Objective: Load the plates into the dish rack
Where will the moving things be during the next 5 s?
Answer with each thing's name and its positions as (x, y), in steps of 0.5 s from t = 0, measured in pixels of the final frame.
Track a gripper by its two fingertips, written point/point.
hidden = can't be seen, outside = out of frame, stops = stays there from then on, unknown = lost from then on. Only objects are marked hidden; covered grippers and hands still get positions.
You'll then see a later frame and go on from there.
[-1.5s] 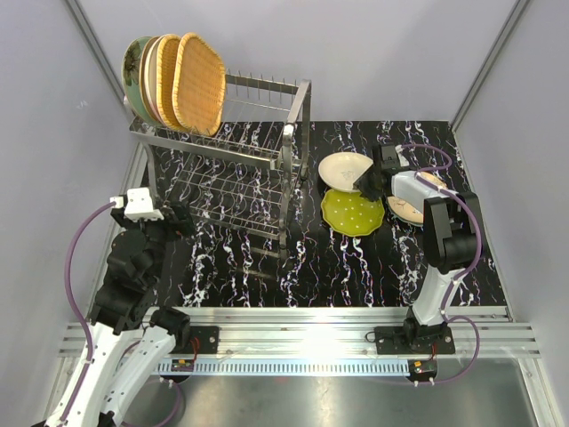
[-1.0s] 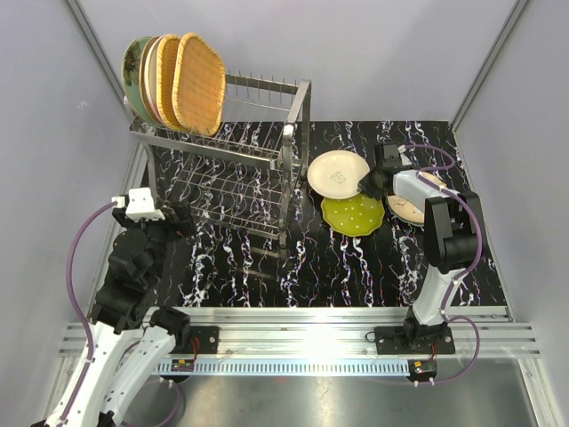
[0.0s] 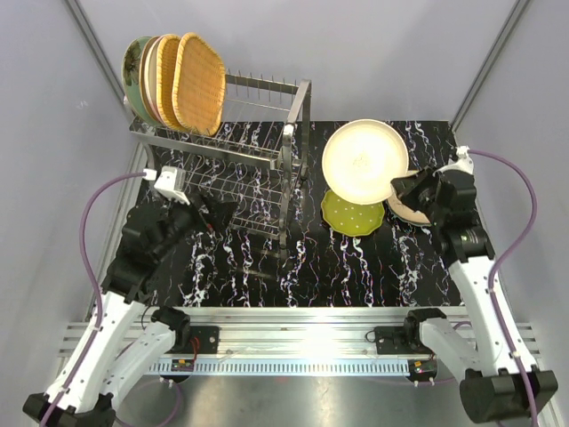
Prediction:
cream round plate: (365, 162) (347, 185) (328, 207) (307, 219) (271, 177) (246, 133) (229, 87) (210, 71) (216, 77) (220, 82) (222, 83)
robot's left gripper: (209, 197)/(237, 202) (270, 207)/(290, 213) (297, 216)/(300, 216) (292, 217)/(295, 217) (275, 200)/(278, 202) (187, 115)/(192, 116) (209, 82)/(215, 83) (186, 69)/(192, 70) (192, 76)/(197, 77) (197, 79)/(202, 80) (199, 81)/(204, 82)
robot's right gripper: (395, 181)/(395, 181) (366, 215)/(367, 215) (348, 227)/(348, 227) (340, 225)/(353, 225) (344, 220)/(357, 216) (353, 211)/(370, 210) (349, 212)/(365, 212) (347, 214)/(364, 214) stops

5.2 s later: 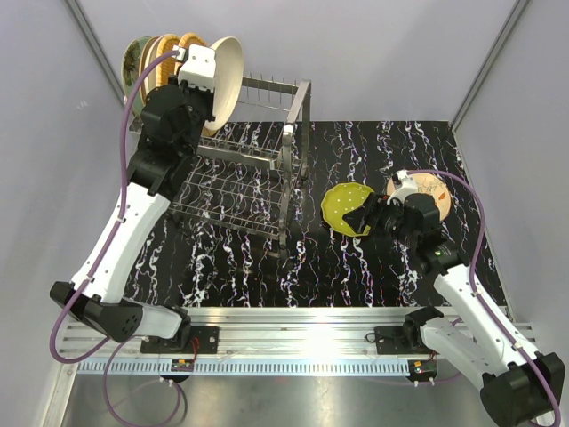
cream round plate: (222, 84) (216, 79) (215, 81) (219, 92) stops
robot's left gripper: (199, 81)/(204, 82) (187, 70)/(192, 71) (196, 84)/(200, 86) (197, 88)/(202, 90) (194, 91)/(199, 91) (189, 92)/(198, 93) (184, 95)/(210, 99) (176, 91)/(210, 94) (169, 80)/(192, 82) (196, 73)/(213, 76) (199, 72)/(216, 75)

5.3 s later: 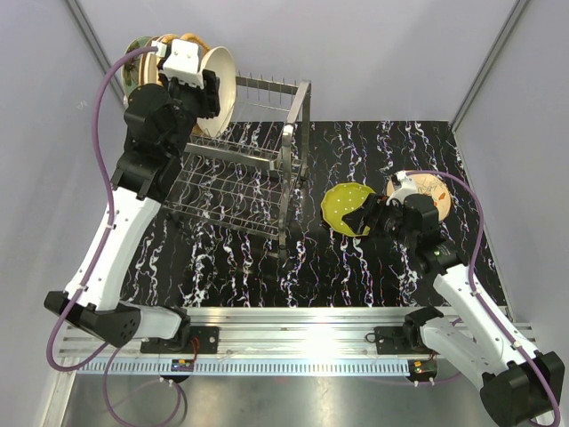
green polka-dot plate: (352, 210) (352, 210) (352, 210) (352, 210) (352, 210) (353, 210) (355, 223) (353, 240) (343, 251) (336, 257) (333, 259)
robot's left gripper: (195, 73)/(217, 78) (162, 67)/(208, 76) (143, 134)/(186, 142) (171, 187)/(207, 195) (179, 204)/(213, 211) (178, 204)/(212, 212) (217, 211)/(243, 223) (258, 233)/(277, 242) (283, 264)/(301, 270) (287, 267)/(307, 267) (297, 271)/(315, 268)
robot's right gripper: (344, 217)/(362, 218) (346, 216)/(363, 218) (371, 217)/(388, 229) (366, 226)/(380, 241) (367, 230)/(377, 241) (371, 231)/(374, 235) (377, 240)/(377, 240) (380, 255)/(380, 255) (372, 262)/(372, 262) (365, 269)/(365, 269) (360, 275)/(360, 275)

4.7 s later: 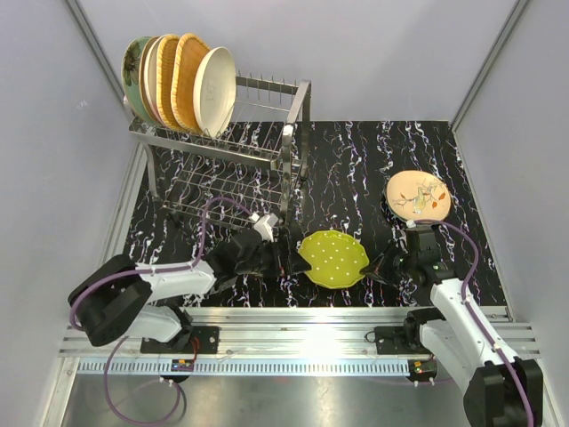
green polka-dot plate: (333, 259) (332, 259) (332, 258) (328, 268) (321, 273) (304, 253) (293, 165) (250, 77) (246, 72) (241, 73) (238, 79)
robot's left gripper: (291, 268)/(310, 266) (303, 273)/(319, 268) (315, 267)/(322, 264) (314, 275)/(318, 274) (304, 277)/(308, 277) (285, 263)/(290, 266) (269, 170)/(276, 175) (224, 81)/(234, 83) (222, 74)/(230, 77) (217, 77)/(226, 79) (215, 81)/(223, 83)
robot's right gripper: (363, 272)/(363, 272) (359, 276)/(359, 276) (357, 277)/(357, 277) (350, 273)/(360, 282) (352, 263)/(362, 273) (354, 243)/(365, 252) (352, 237)/(364, 245) (346, 244)/(358, 251) (343, 243)/(353, 251) stops

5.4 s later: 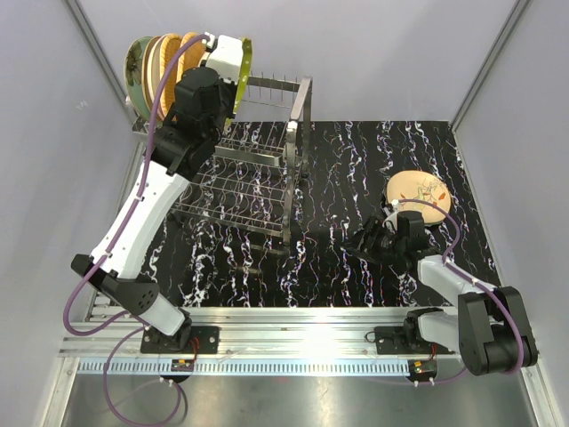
green polka-dot plate: (238, 81) (238, 84) (235, 88) (231, 91) (228, 93) stops
robot's left gripper: (216, 84)/(224, 86) (216, 88)/(224, 90) (217, 89)/(225, 91) (210, 89)/(224, 92) (199, 81)/(229, 85) (186, 73)/(225, 76) (158, 116)/(201, 123) (184, 186)/(220, 195) (184, 195)/(219, 204) stops
robot's right gripper: (342, 244)/(353, 252) (342, 244)/(353, 252) (342, 244)/(353, 252) (342, 244)/(353, 252) (342, 244)/(353, 252) (342, 245)/(353, 253) (352, 235)/(365, 244) (399, 192)/(411, 202) (437, 203)/(445, 216) (431, 213)/(437, 225) (429, 220)/(433, 225)

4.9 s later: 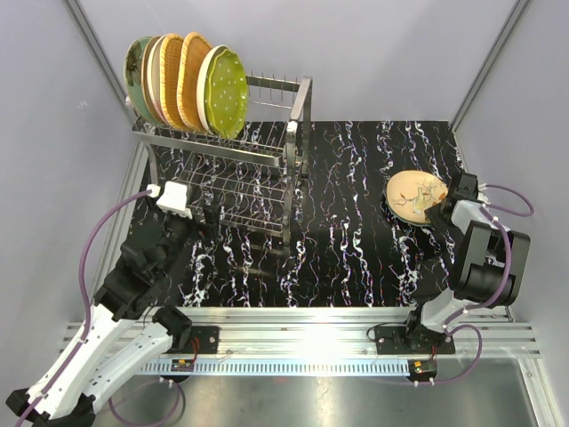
peach plate with bird pattern: (419, 197) (416, 194) (400, 195) (384, 195) (377, 198) (376, 201) (380, 200) (379, 208) (373, 212) (372, 214) (370, 215)
teal scalloped plate: (416, 199) (414, 197) (398, 198) (382, 199) (375, 201) (374, 203) (374, 203) (372, 203) (369, 205) stops
robot's left gripper: (184, 196)/(219, 204) (184, 196)/(220, 204) (185, 196)/(220, 204) (185, 196)/(221, 204) (186, 196)/(221, 204) (186, 196)/(222, 204) (195, 198)/(229, 206) (239, 214)/(267, 223) (294, 253)/(318, 262) (336, 253)/(364, 256) (331, 244)/(357, 240)
robot's right gripper: (429, 219)/(433, 226) (427, 217)/(430, 222) (414, 214)/(417, 218) (393, 216)/(397, 219) (395, 221)/(398, 223) (398, 219)/(400, 221) (405, 213)/(406, 214) (404, 226)/(404, 227) (396, 231)/(396, 232) (393, 234)/(393, 234) (387, 238)/(387, 238)

